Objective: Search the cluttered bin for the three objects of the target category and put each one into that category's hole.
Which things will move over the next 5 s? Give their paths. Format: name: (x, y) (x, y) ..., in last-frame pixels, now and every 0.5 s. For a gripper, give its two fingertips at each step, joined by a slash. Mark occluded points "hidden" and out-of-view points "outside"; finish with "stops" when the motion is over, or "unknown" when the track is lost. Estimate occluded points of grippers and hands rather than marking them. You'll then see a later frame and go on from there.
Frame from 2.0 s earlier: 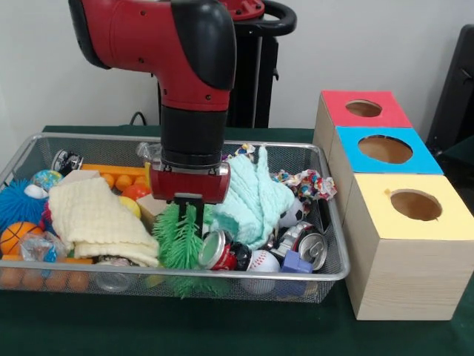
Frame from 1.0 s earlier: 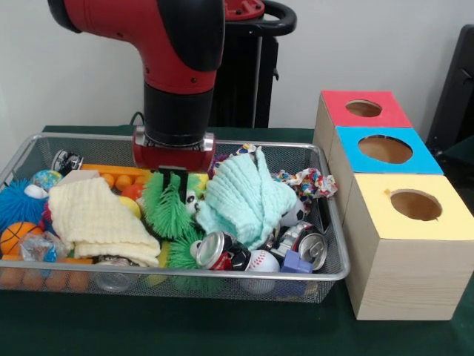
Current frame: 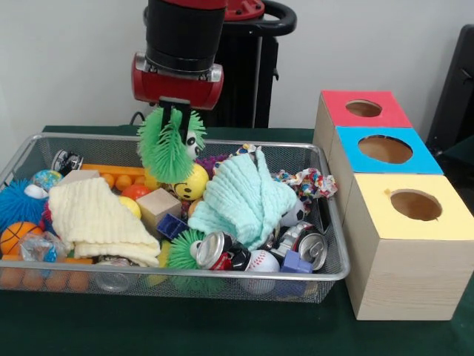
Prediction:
green spiky puffer ball: (170, 144) (184, 142) (192, 150) (195, 158) (196, 163) (194, 166) (178, 171) (147, 199) (168, 222) stops
cream cloth: (98, 223) (98, 223) (98, 223) (98, 223) (98, 223) (98, 223) (98, 223) (95, 222) (86, 231) stops
gripper: (167, 148)/(167, 148) (183, 146)/(183, 146) (190, 157)/(190, 157) (194, 165)/(194, 165) (196, 166)/(196, 166) (206, 170)/(179, 167) (183, 181)/(156, 177) (131, 212)/(102, 208) (101, 247)/(71, 243) (76, 256)/(76, 256) (80, 254)/(80, 254)

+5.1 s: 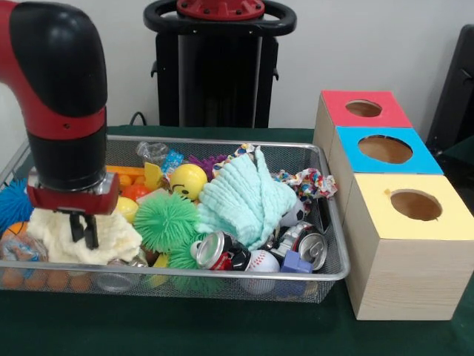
cream cloth: (84, 233) (114, 216) (162, 186) (186, 165) (193, 166) (220, 155) (262, 136) (269, 134) (252, 144) (244, 161) (237, 180)
gripper: (81, 249)/(81, 249) (118, 183)/(118, 183) (164, 118)/(164, 118) (181, 103)/(181, 103) (193, 108)/(193, 108) (217, 98)/(217, 98) (270, 75)/(270, 75) (276, 72)/(276, 72) (256, 82)/(256, 82) (224, 122)/(224, 122) (223, 165)/(215, 163)

